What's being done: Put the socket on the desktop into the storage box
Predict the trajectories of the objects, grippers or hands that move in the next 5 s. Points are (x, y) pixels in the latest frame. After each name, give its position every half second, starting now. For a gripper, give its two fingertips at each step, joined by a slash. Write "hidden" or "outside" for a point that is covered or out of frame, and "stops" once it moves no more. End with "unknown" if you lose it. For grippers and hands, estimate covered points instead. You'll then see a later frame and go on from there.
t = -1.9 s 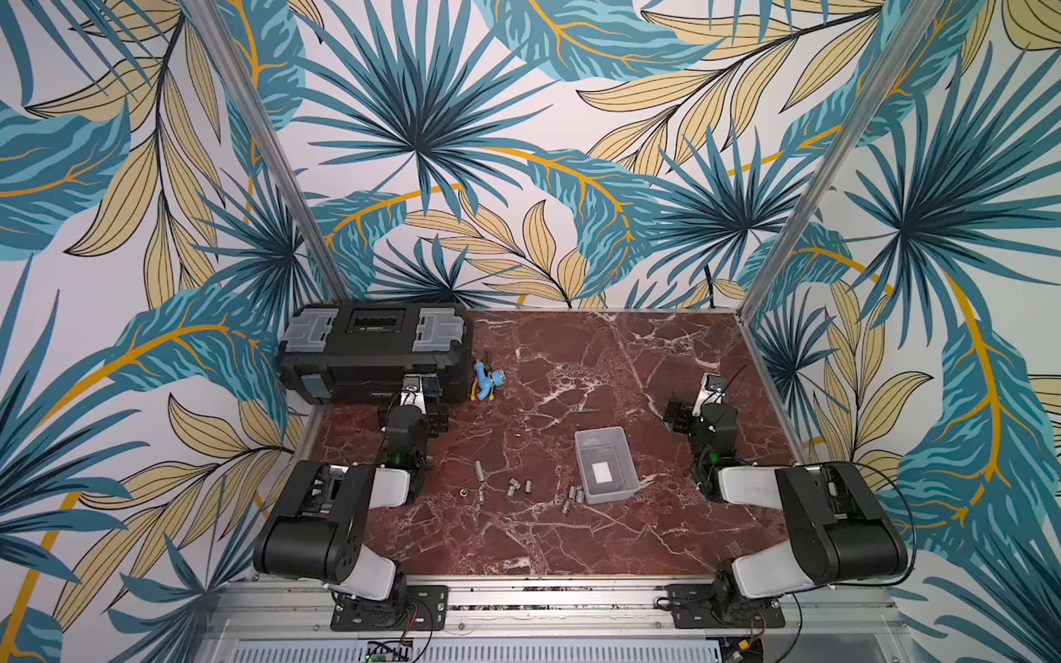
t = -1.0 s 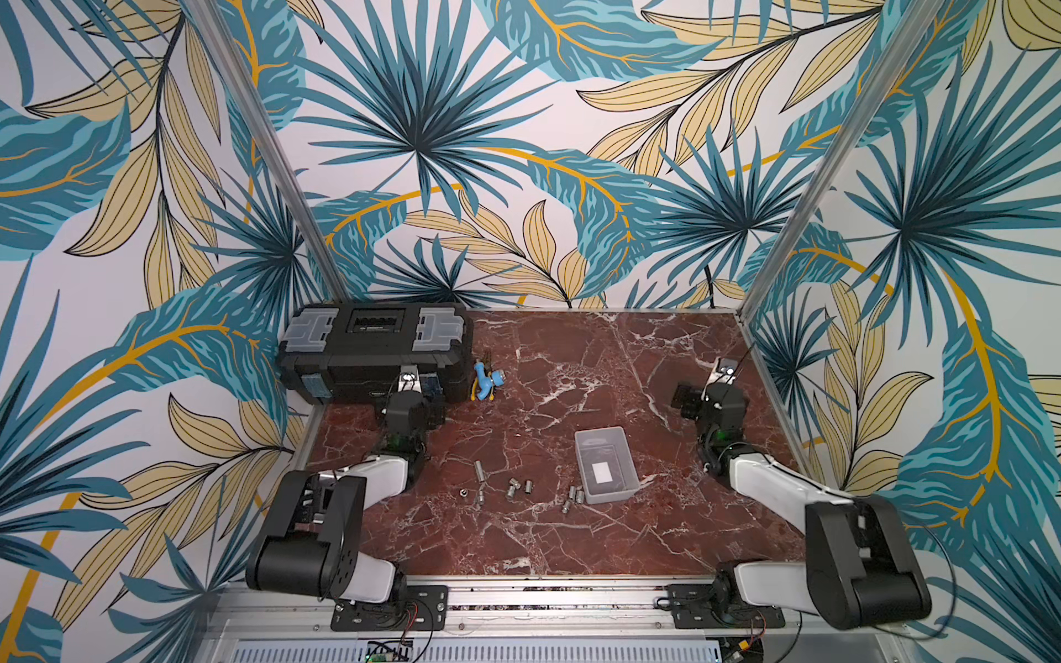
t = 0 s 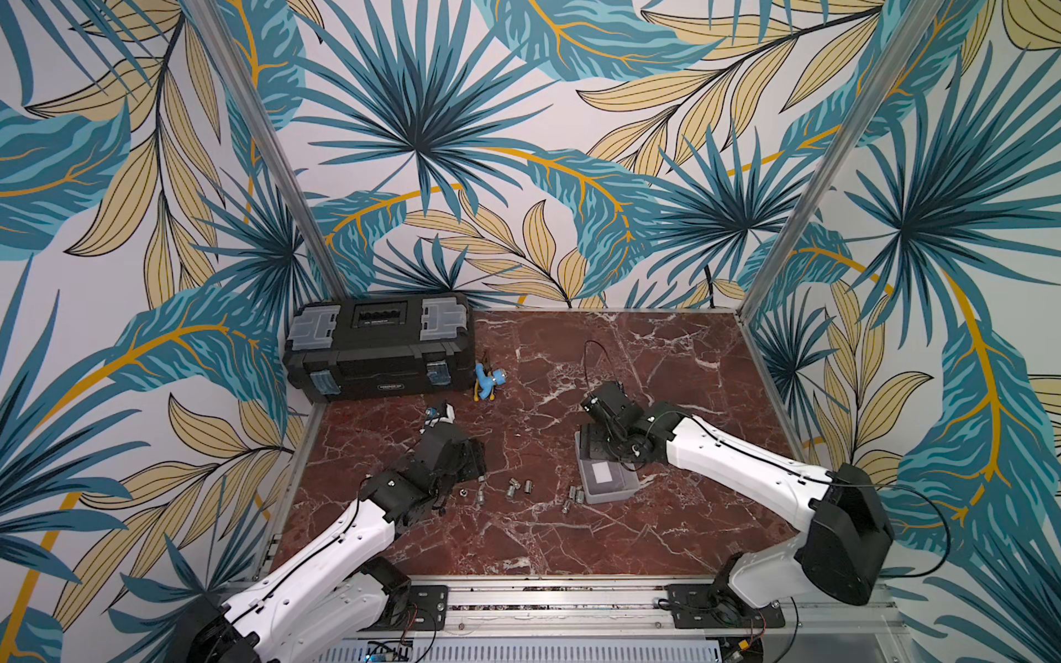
clear plastic storage box: (605, 464) (607, 464) (608, 456) (610, 431) stops
left gripper: (464, 457)/(477, 469) (472, 466)/(484, 479) (472, 469)/(482, 482) (471, 476)/(482, 487) (471, 476)/(482, 487) (469, 479)/(481, 489) (469, 476)/(481, 486) (472, 491)/(485, 500) (472, 492)/(486, 501) (481, 497)/(495, 504) (505, 497)/(517, 504)
right gripper: (585, 451)/(594, 436) (572, 459)/(582, 451) (575, 449)/(580, 446) (574, 429)/(579, 426) (569, 424)/(574, 421) (567, 441)/(579, 431) (605, 491)/(612, 477) (582, 503)/(588, 490) (572, 503)/(579, 492) (574, 497)/(580, 487) (582, 488)/(587, 478)

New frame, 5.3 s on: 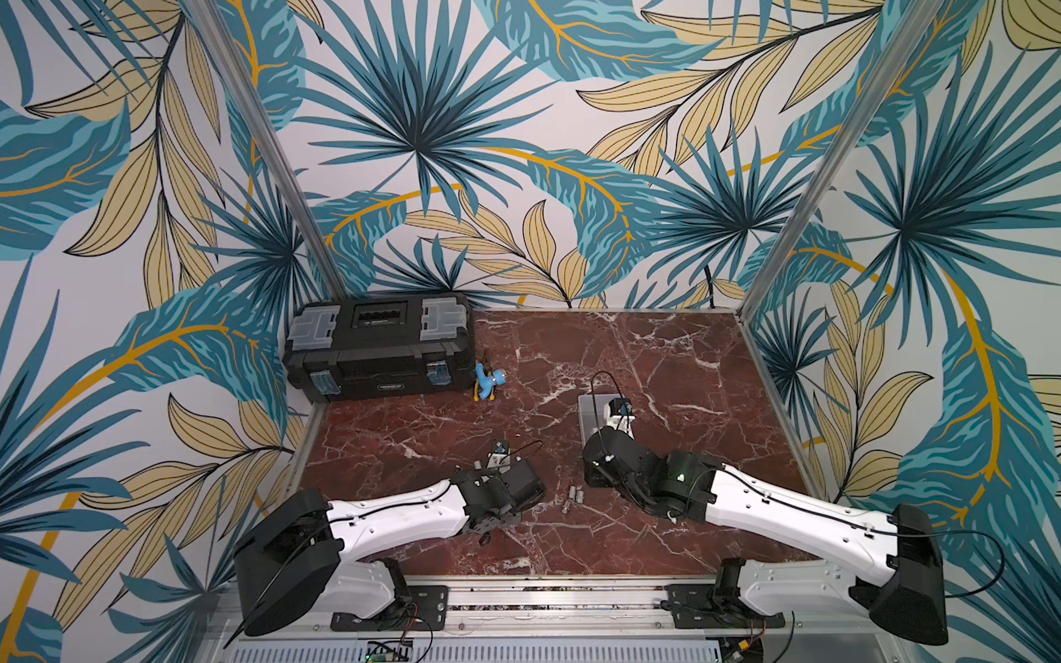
left gripper: (522, 492)/(534, 501) (523, 491)/(535, 500) (518, 485)/(530, 493) (517, 480)/(527, 488) (521, 479)/(529, 485) (522, 478)/(527, 483) (507, 484)/(512, 489) (534, 468)/(539, 473) (572, 447)/(577, 452) (606, 435)/(611, 440) (610, 434)/(619, 440)
right gripper: (587, 482)/(592, 472) (597, 491)/(602, 481) (599, 496)/(604, 486) (599, 496)/(604, 486) (601, 496)/(606, 486) (603, 497)/(608, 487) (602, 497)/(607, 487) (613, 491)/(618, 481) (628, 483)/(633, 473) (642, 484)/(647, 474) (642, 484)/(647, 474)

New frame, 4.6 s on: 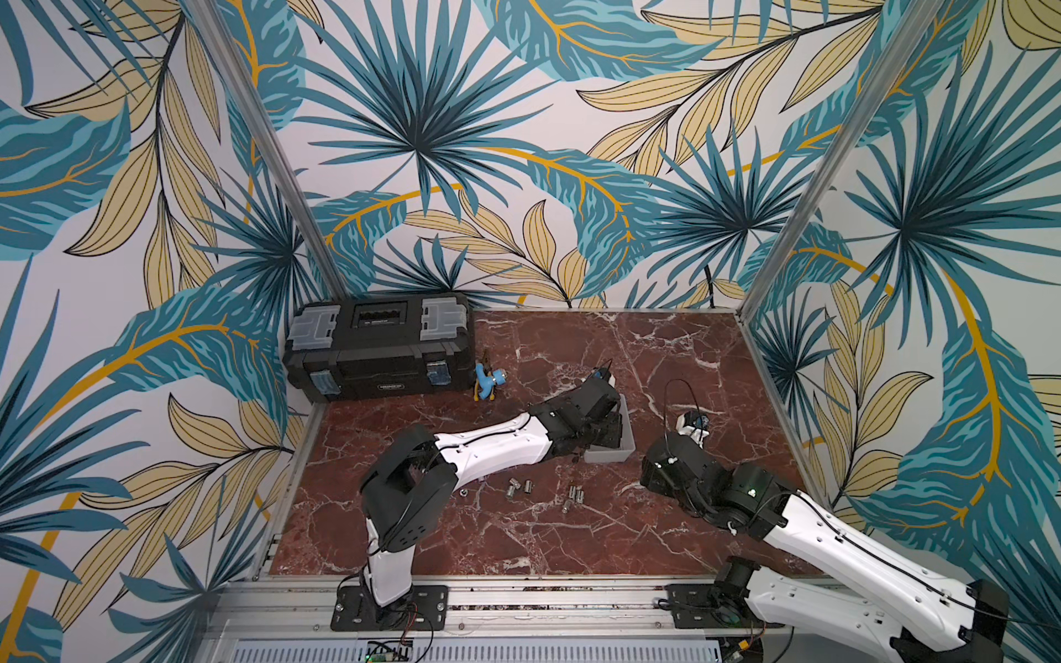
left gripper: (610, 433)/(615, 438) (608, 435)/(618, 442) (571, 446)/(580, 454) (529, 472)/(537, 482) (505, 479)/(515, 488) (487, 486)/(498, 493) (477, 491)/(489, 497) (473, 491)/(485, 497) stops
right gripper: (643, 484)/(648, 474) (640, 483)/(645, 473) (621, 475)/(626, 465) (600, 471)/(605, 461) (597, 481)/(602, 471) (595, 488)/(600, 478) stops

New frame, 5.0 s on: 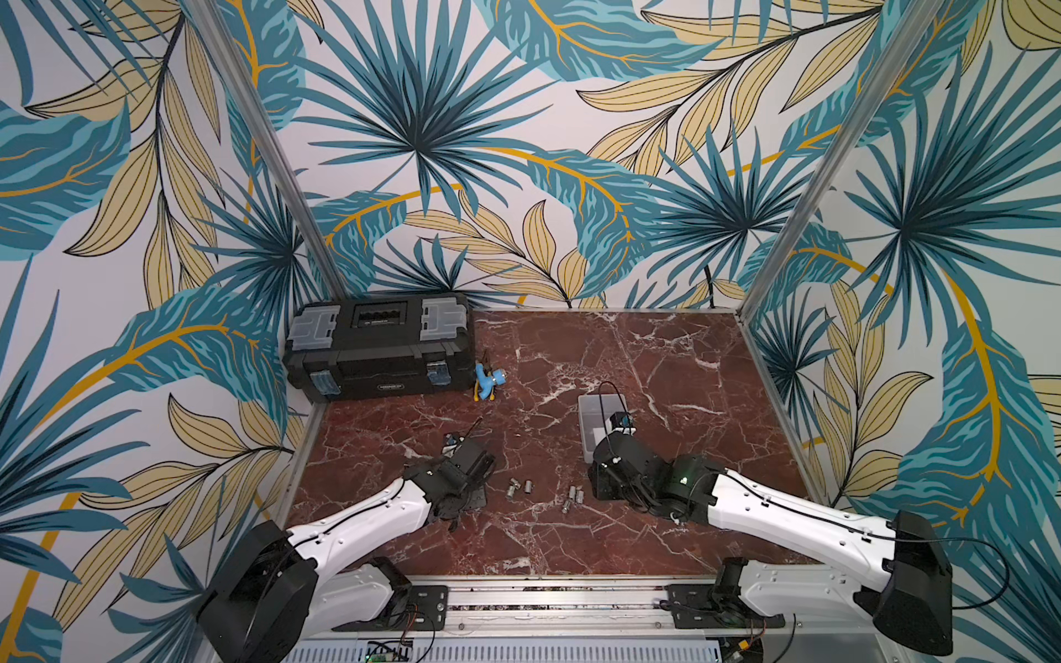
left gripper: (474, 494)/(479, 499) (477, 491)/(482, 496) (481, 488)/(486, 493) (487, 483)/(492, 488) (498, 475)/(503, 480) (508, 463)/(513, 468) (528, 447)/(533, 452) (566, 436)/(572, 442) (612, 431)/(618, 439) (550, 440)/(554, 453) (505, 464)/(509, 476)
right gripper: (594, 492)/(599, 482) (593, 492)/(598, 482) (592, 491)/(597, 481) (598, 491)/(603, 481) (608, 487)/(613, 477) (621, 467)/(626, 457) (640, 454)/(645, 445) (646, 451)/(651, 441) (645, 449)/(650, 439) (596, 472)/(601, 462) (566, 494)/(571, 483)

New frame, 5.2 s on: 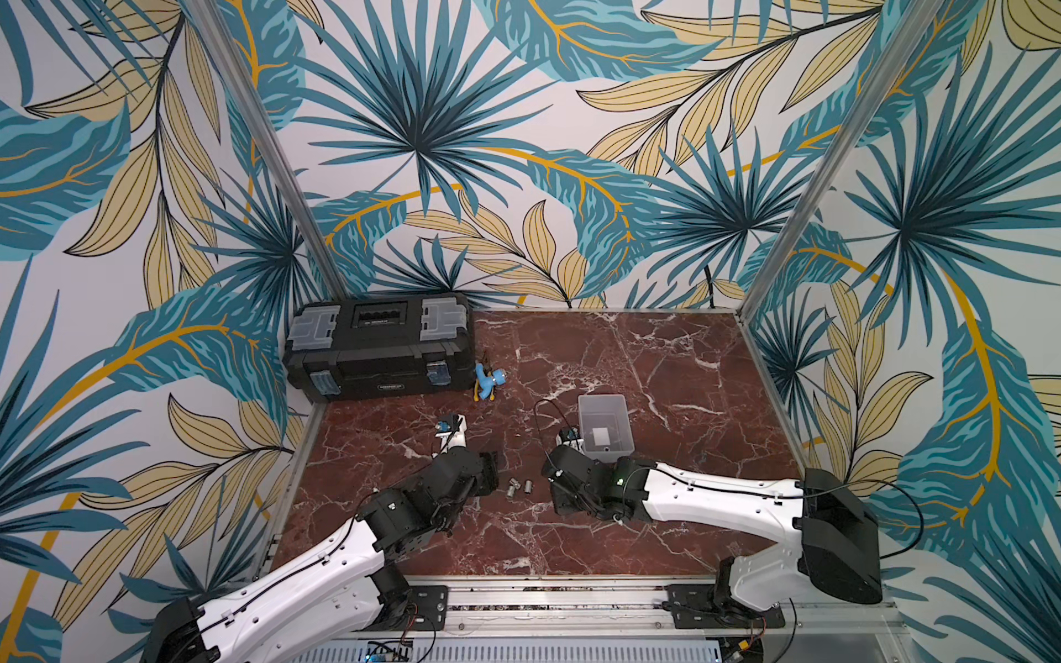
right gripper: (554, 502)/(559, 491) (540, 501)/(545, 489) (529, 499)/(534, 489) (522, 499)/(526, 491) (516, 499)/(520, 493) (543, 478)/(547, 473) (595, 435)/(598, 430) (604, 421)/(608, 417) stops

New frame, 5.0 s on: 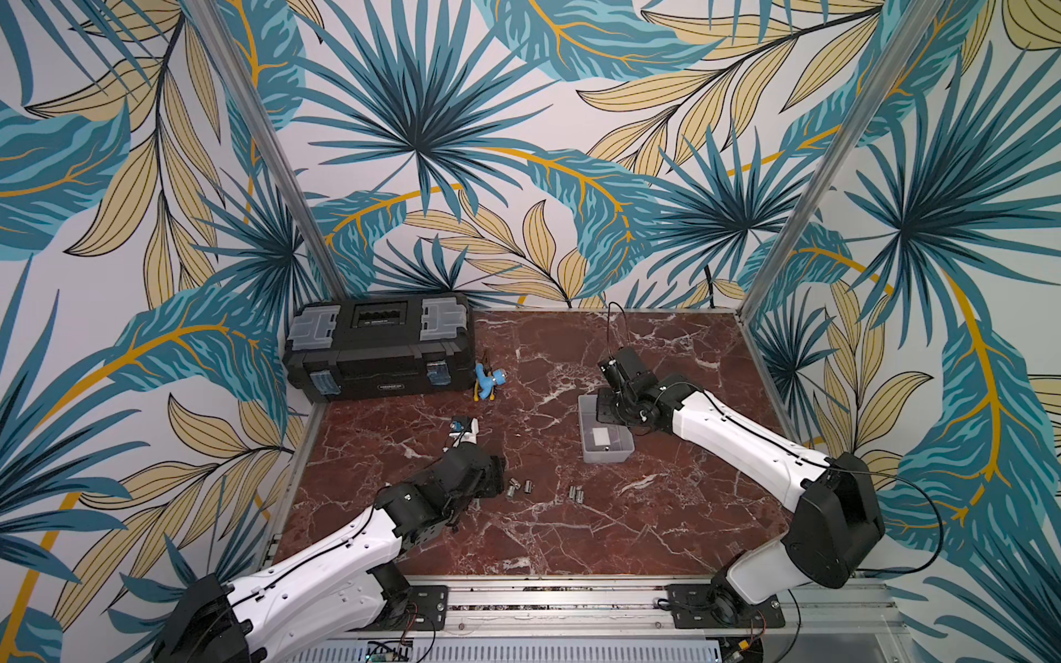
right gripper: (600, 419)/(607, 411) (603, 419)/(609, 410) (606, 417)/(612, 409) (607, 421)/(613, 412) (605, 423)/(612, 414) (595, 428)/(602, 419) (579, 433)/(585, 424) (569, 433)/(576, 424) (570, 430)/(577, 421) (573, 438)/(579, 430) (569, 487)/(575, 477)

